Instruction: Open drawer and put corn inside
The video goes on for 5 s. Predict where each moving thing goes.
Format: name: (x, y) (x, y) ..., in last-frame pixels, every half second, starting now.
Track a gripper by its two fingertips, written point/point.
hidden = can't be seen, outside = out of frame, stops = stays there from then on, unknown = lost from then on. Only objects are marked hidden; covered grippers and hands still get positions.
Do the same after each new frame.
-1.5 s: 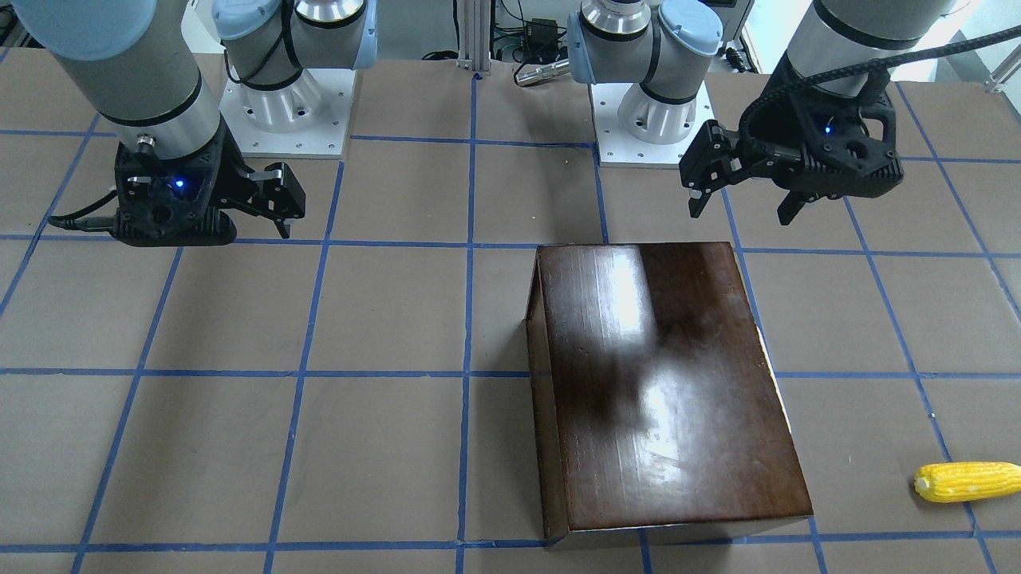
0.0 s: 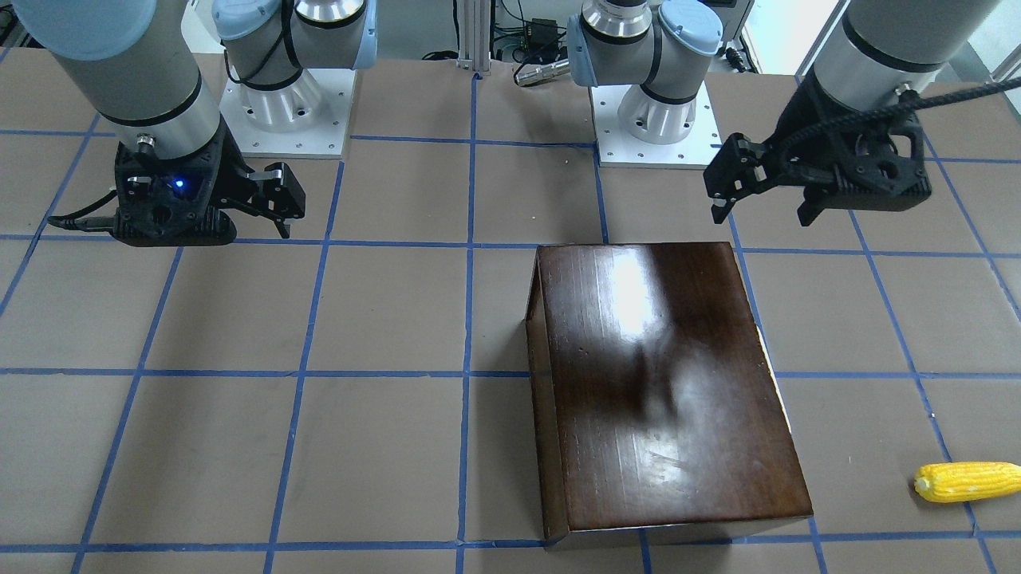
wooden drawer with dark front: hidden hidden hidden hidden hidden hidden hidden (673, 383) (684, 382) (697, 382) (710, 381)
robot's left gripper: (815, 230)/(739, 229) (858, 296)/(795, 301) (846, 368)/(788, 372) (836, 387)/(781, 386) (827, 392)/(775, 388) (816, 390)/(766, 384) (804, 391)/(756, 385) (804, 393)/(756, 387) (814, 393)/(767, 389) (830, 392)/(783, 389) (848, 387)/(803, 387)

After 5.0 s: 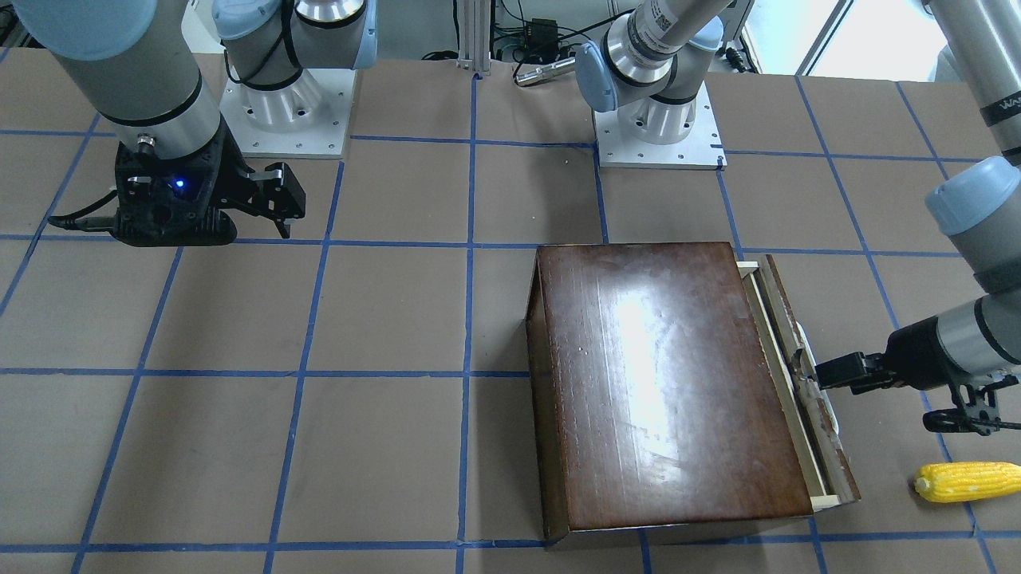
wooden drawer with dark front: (708, 381) (730, 381) (737, 381) stops
robot's left gripper: (846, 388)/(802, 387) (866, 382)/(824, 383) (876, 379)/(835, 382) (883, 378)/(841, 380) (929, 370)/(879, 369) (980, 384)/(917, 366) (1016, 420)/(952, 380) outside/(971, 412) (1011, 495)/(975, 433) (999, 493)/(967, 433) (980, 500)/(951, 441)

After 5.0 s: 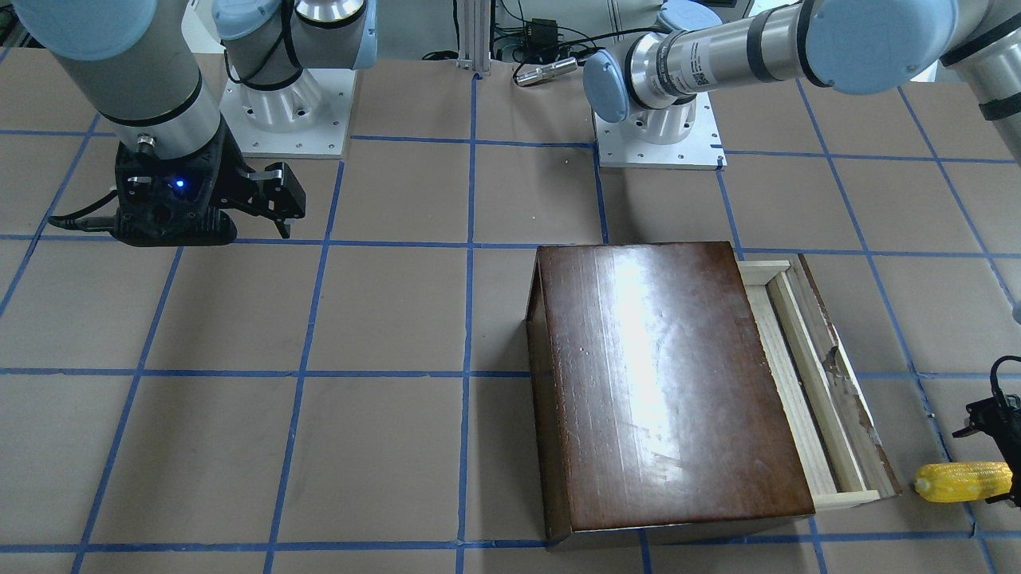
yellow corn cob: (970, 482) (969, 480) (969, 479) (975, 466) (979, 439) (980, 412) (919, 383) (859, 363) (825, 358) (812, 366) (799, 373)
robot's left gripper: (982, 499)/(952, 440) (969, 498)/(947, 455) (966, 495)/(952, 469) (975, 488)/(957, 462) (983, 451)/(966, 433) (974, 422)/(951, 408) (910, 394)/(887, 387) (851, 372)/(829, 372) (817, 371)/(797, 372) (812, 375)/(793, 376) (842, 369)/(782, 372)

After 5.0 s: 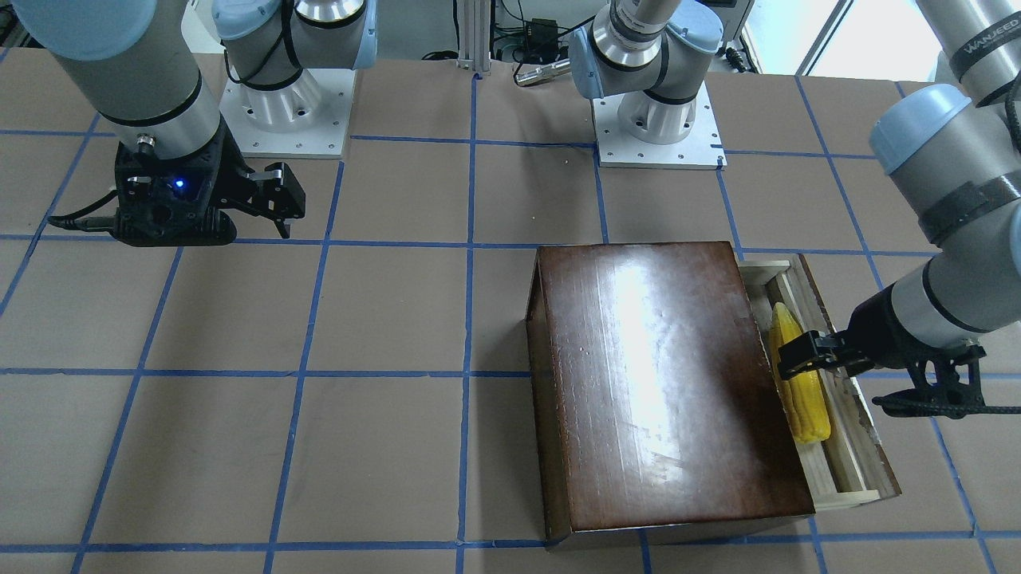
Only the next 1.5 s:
robot's left gripper: (841, 370)/(782, 372) (853, 362)/(788, 364) (811, 315)/(737, 315) (754, 253)/(676, 248)

